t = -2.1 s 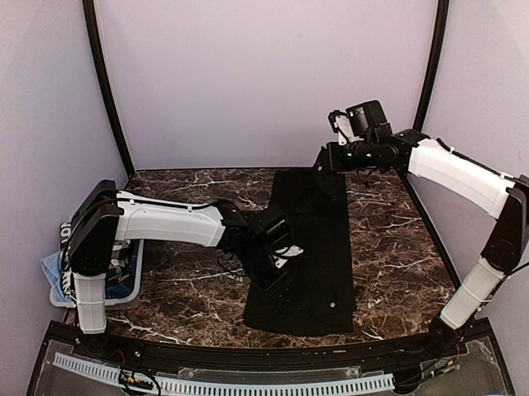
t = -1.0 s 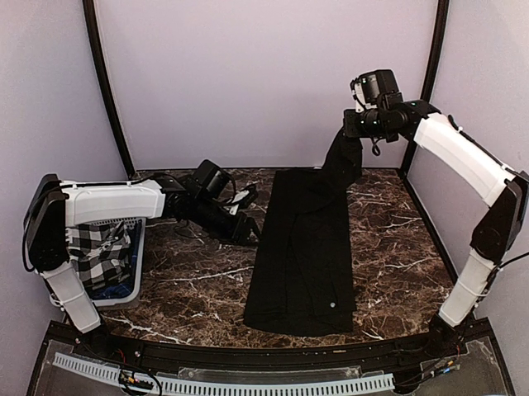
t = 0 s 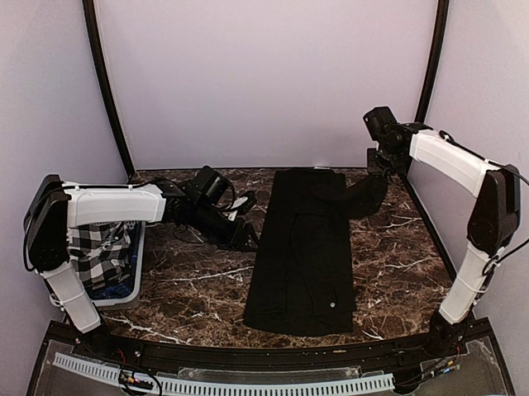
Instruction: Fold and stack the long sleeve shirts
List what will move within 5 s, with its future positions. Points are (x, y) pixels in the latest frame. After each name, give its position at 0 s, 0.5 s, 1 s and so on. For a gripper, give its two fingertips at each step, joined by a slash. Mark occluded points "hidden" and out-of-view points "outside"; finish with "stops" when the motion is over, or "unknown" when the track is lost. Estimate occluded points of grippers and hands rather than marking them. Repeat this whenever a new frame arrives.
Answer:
robot's left gripper: (248, 249)/(261, 250) (245, 249)/(258, 250) (238, 253)/(252, 253) (243, 252)/(258, 251) (253, 223)/(271, 229) (265, 235)/(278, 244) (271, 243)/(273, 245) (288, 248)/(288, 248) (271, 270)/(272, 270) (261, 277)/(262, 277) (260, 275)/(264, 272)
robot's right gripper: (383, 169)/(383, 169) (312, 174)/(312, 174) (274, 230)/(280, 228) (286, 243)/(301, 238) (302, 245)/(317, 241) (310, 238)/(326, 236) (311, 236)/(327, 234) (315, 233)/(330, 231) (316, 235)/(331, 234) (324, 229)/(340, 229) (322, 226)/(338, 228)

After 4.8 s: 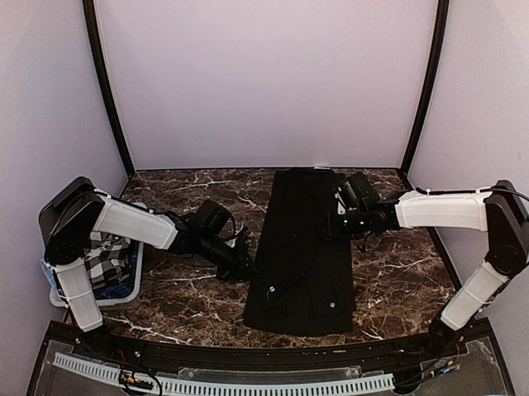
robot's left gripper: (260, 277)/(262, 276) (252, 282)/(265, 273) (260, 281)/(276, 270) (274, 277)/(278, 274) (261, 282)/(269, 276) (243, 271)/(253, 268) (279, 281)/(286, 280) (275, 300)/(284, 299) (275, 250)/(285, 247) (259, 210)/(270, 208) (263, 211)/(273, 209)
robot's right gripper: (321, 230)/(336, 231) (323, 218)/(335, 221) (302, 231)/(315, 232) (275, 243)/(285, 243) (276, 244)/(287, 243) (302, 211)/(307, 212) (312, 218)/(313, 218) (318, 221)/(320, 222) (322, 218)/(324, 219) (329, 225)/(332, 226) (340, 218)/(344, 219)

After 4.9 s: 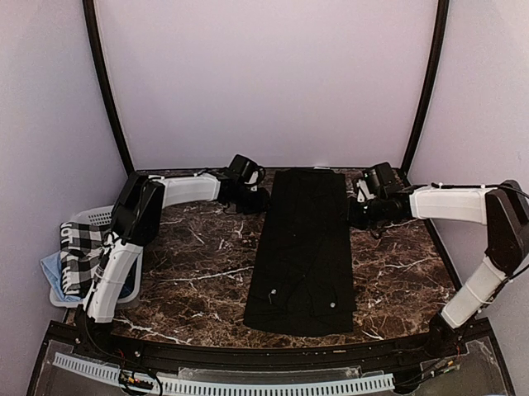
black long sleeve shirt: (304, 257) (304, 257) (296, 259) (276, 252) (270, 248) (268, 249) stops
robot's left gripper: (262, 211)/(273, 209) (272, 208)/(277, 207) (262, 215)/(262, 214) (234, 207)/(234, 207) (227, 205)/(236, 202) (212, 220)/(222, 215) (220, 260)/(231, 258) (206, 279)/(218, 276) (204, 293)/(215, 289) (213, 296)/(221, 293) (219, 297)/(220, 297)
robot's right gripper: (339, 218)/(343, 220) (345, 212)/(349, 213) (343, 218)/(347, 219) (328, 231)/(332, 231) (311, 253)/(316, 253) (308, 286)/(313, 285) (303, 293)/(313, 291) (312, 299)/(326, 297) (313, 296)/(323, 298) (308, 300)/(315, 302) (308, 301)/(311, 302)

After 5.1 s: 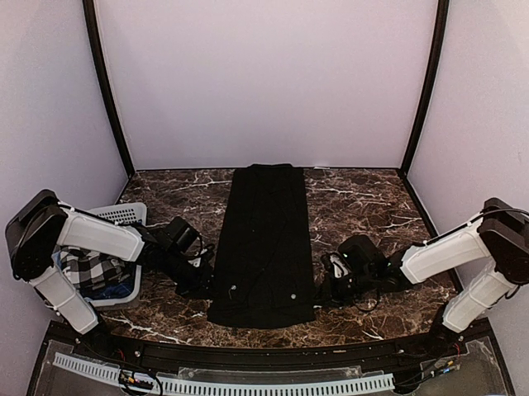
black long sleeve shirt: (264, 252) (265, 248) (265, 237) (265, 241) (265, 250) (265, 250) (264, 249) (264, 239) (265, 219) stops
robot's left gripper: (219, 297)/(220, 297) (223, 290)/(223, 290) (228, 264)/(228, 264) (218, 285)/(224, 277) (206, 296)/(217, 289) (214, 296)/(221, 292) (220, 295)/(220, 294) (223, 264)/(223, 264) (229, 228)/(229, 228) (230, 230)/(232, 219) (226, 222)/(233, 202)
robot's right gripper: (311, 302)/(311, 302) (309, 291)/(309, 291) (303, 256)/(303, 256) (306, 270)/(306, 270) (309, 293)/(309, 293) (309, 294)/(309, 294) (304, 284)/(304, 284) (298, 254)/(298, 254) (297, 222)/(297, 222) (298, 218)/(305, 224) (299, 205)/(312, 213)

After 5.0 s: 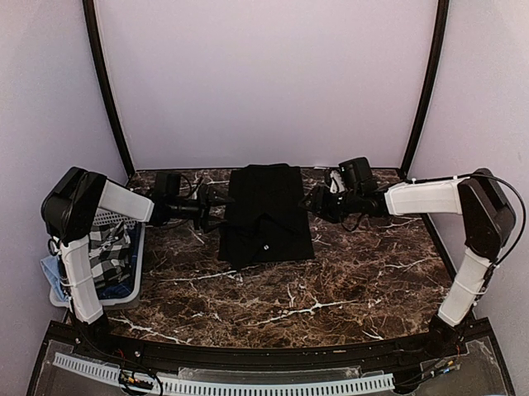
robot's left gripper: (226, 222)/(233, 202) (226, 222)/(233, 202) (227, 219)/(234, 199) (228, 213)/(235, 193) (228, 215)/(235, 195) (229, 212)/(236, 193) (226, 214)/(236, 195) (217, 225)/(231, 211) (228, 268)/(240, 259) (240, 261)/(248, 253) (250, 246)/(250, 246)
robot's right gripper: (299, 205)/(312, 213) (291, 231)/(299, 230) (287, 229)/(289, 229) (284, 193)/(286, 193) (270, 201)/(274, 201) (260, 218)/(264, 218) (274, 215)/(278, 216) (269, 189)/(276, 190) (283, 175)/(291, 176) (292, 182)/(300, 183) (295, 183)/(302, 184)

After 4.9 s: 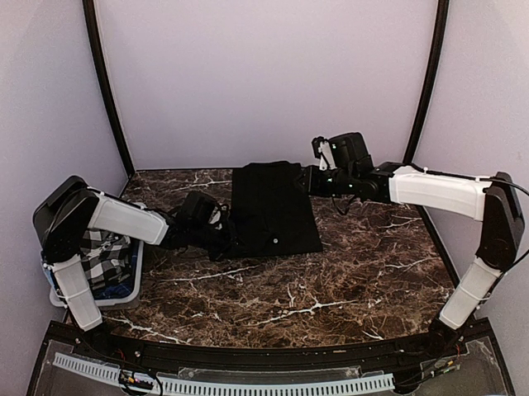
robot's left gripper: (248, 249)/(249, 248) (259, 202)/(259, 202) (254, 205)/(268, 196) (227, 197)/(241, 188) (228, 215)/(240, 209) (236, 216)/(241, 212) (237, 215)/(237, 215) (230, 217)/(234, 214) (221, 211)/(230, 206) (220, 252)/(231, 246) (227, 257)/(236, 252)
robot's right gripper: (295, 182)/(302, 184) (299, 184)/(306, 185) (298, 200)/(310, 201) (295, 207)/(305, 207) (296, 206)/(298, 206) (304, 204)/(304, 204) (308, 201)/(308, 201) (307, 205)/(311, 205) (297, 198)/(314, 197) (270, 214)/(292, 210) (269, 217)/(291, 213)

